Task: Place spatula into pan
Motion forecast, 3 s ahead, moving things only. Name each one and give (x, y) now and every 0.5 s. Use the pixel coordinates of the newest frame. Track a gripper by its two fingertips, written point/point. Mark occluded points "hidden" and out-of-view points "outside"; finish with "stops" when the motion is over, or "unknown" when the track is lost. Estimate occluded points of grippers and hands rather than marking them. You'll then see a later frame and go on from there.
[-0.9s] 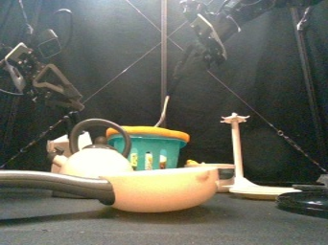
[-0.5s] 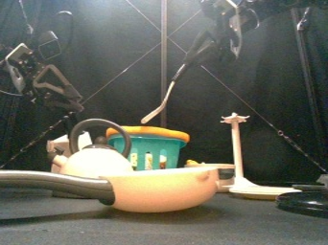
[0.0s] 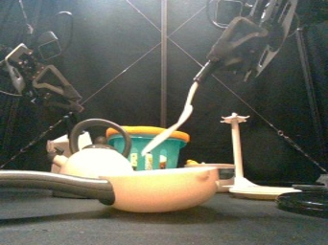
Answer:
white spatula with black handle: (184, 110) (172, 137) (162, 146) (155, 129) (162, 146) (169, 163) (174, 177)
peach frying pan with gray handle: (130, 189) (115, 188) (107, 188) (109, 188) (108, 188) (106, 188) (105, 188)
right gripper: (210, 59)/(213, 67) (204, 88)/(208, 94) (196, 99)/(200, 104) (186, 83)/(189, 88) (188, 93)/(190, 102) (190, 102)/(191, 115) (192, 110)/(191, 126)

